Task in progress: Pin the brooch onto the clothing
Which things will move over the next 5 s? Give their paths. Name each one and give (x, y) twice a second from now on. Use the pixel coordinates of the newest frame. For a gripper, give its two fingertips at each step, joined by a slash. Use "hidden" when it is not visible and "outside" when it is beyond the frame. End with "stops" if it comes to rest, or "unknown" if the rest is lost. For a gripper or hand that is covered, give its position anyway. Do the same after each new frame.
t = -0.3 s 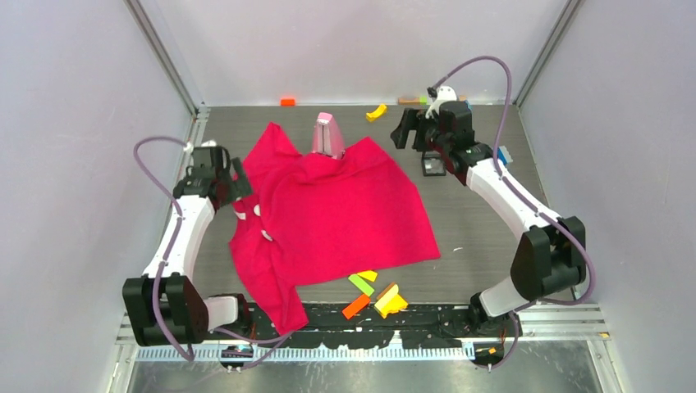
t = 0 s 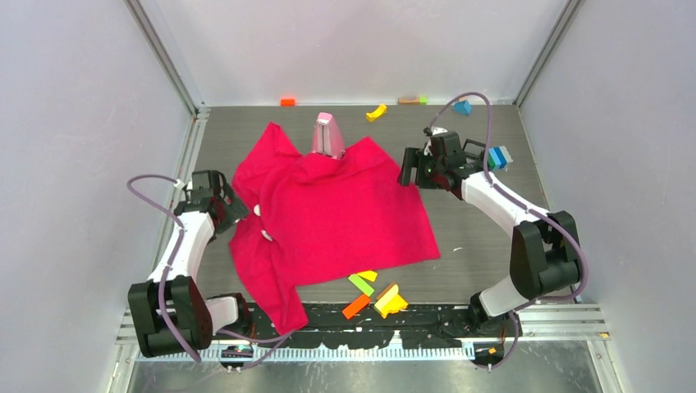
multicolored round brooch: (258, 210) (260, 209) (261, 208) (264, 207) (273, 205) stops
silver round brooch: (268, 235) (273, 233) (278, 232) (284, 231) (290, 230) stops
robot's left gripper: (215, 236)/(241, 216) (223, 245)/(241, 229) (231, 240)/(231, 240) (220, 247)/(220, 247) (217, 236)/(223, 228) (250, 227)/(263, 214) (257, 248)/(275, 228) (245, 258)/(263, 234) (222, 215)/(249, 196) (220, 176)/(253, 171) (218, 177)/(252, 174)
robot's right gripper: (400, 180)/(424, 182) (402, 199)/(421, 201) (412, 193)/(413, 193) (427, 193)/(427, 193) (438, 201)/(439, 201) (418, 187)/(438, 192) (409, 199)/(430, 206) (418, 199)/(439, 208) (425, 190)/(449, 200) (461, 164)/(492, 169) (460, 171)/(490, 176)

